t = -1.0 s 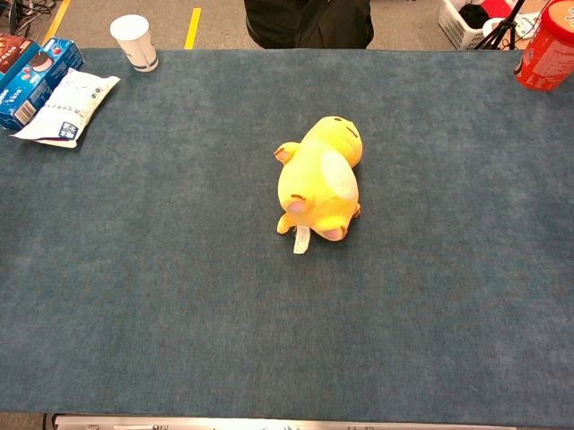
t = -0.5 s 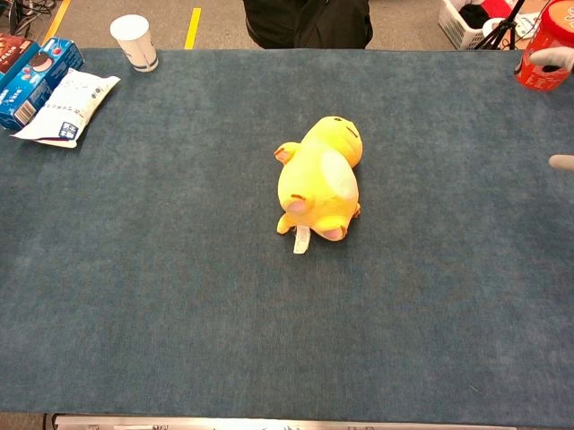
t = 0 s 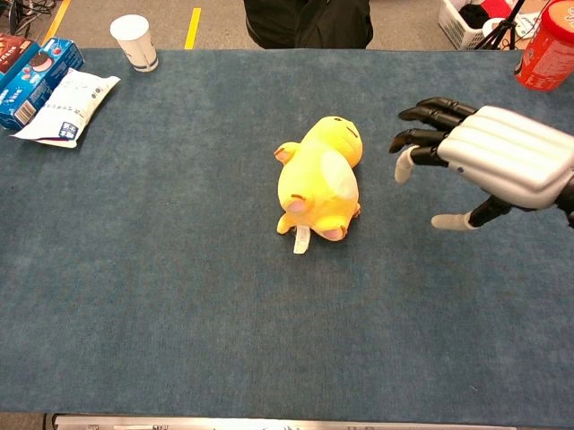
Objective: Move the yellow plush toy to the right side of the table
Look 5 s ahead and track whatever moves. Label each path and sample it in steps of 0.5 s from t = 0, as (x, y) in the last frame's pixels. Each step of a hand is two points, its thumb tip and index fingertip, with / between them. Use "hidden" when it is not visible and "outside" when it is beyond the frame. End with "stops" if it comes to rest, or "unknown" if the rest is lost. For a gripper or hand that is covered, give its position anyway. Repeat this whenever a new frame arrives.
yellow plush toy: (320, 178) (320, 178) (320, 178) (320, 178) (312, 162) (307, 168) (306, 169) (309, 169) (317, 167) (308, 165) (311, 165)
five-fingered robot hand: (433, 221)/(400, 180) (387, 244)/(355, 219) (356, 254)/(323, 240) (364, 261)/(332, 247) (342, 226)/(317, 214) (321, 224)/(289, 211) (301, 223)/(265, 215) (298, 224)/(271, 219) (298, 218)/(274, 209) (303, 216)/(239, 199) (301, 217)/(271, 211)

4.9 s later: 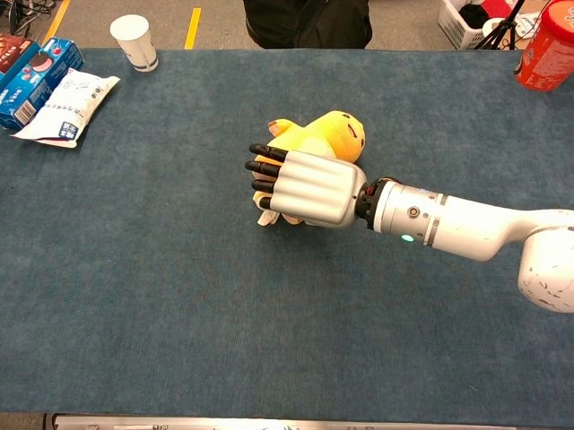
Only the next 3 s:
yellow plush toy: (308, 165) (326, 168) (313, 163) (335, 143) (395, 119) (401, 194) (448, 200)
five-fingered robot hand: (300, 217)/(267, 211) (303, 217)/(286, 211) (310, 217)/(233, 190) (361, 170)/(295, 119) (459, 141)/(419, 74) (461, 126)/(421, 43) (540, 142)/(510, 66)

